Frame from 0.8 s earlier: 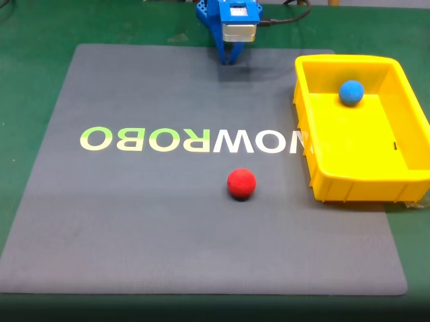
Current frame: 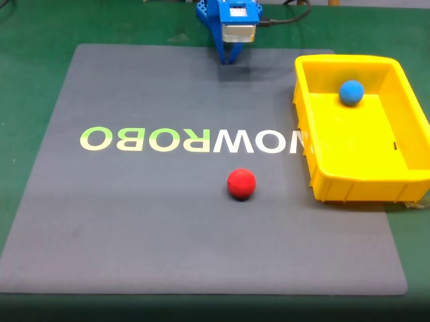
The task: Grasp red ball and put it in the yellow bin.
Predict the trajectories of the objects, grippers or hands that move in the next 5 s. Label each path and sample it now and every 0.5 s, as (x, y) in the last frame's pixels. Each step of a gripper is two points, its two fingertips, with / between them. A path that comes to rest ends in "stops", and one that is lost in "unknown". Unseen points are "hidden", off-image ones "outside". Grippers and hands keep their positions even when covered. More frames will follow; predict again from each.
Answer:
red ball: (241, 183) (241, 183) (241, 183) (241, 183) (241, 183) (241, 183) (241, 183) (241, 180) (241, 166) (241, 151) (263, 123)
blue gripper: (224, 64)/(230, 64) (219, 64)/(247, 63) (208, 67)/(251, 68) (193, 84)/(242, 87) (202, 137)/(254, 138) (212, 161)/(263, 161) (219, 184)/(271, 181) (220, 191)/(270, 188) (222, 179)/(264, 177) (224, 167)/(258, 166) (249, 141)/(276, 140)

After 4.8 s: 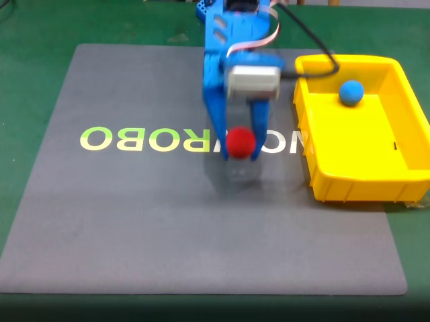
red ball: (241, 142) (296, 94) (351, 46) (368, 76) (372, 106) (378, 104) stops
blue gripper: (226, 160)/(254, 160) (285, 112)/(310, 110) (344, 65)/(366, 60) (369, 44)/(404, 30) (349, 36)/(396, 18) (266, 44)/(290, 38) (221, 56)/(229, 56) (223, 62)/(230, 62) stops

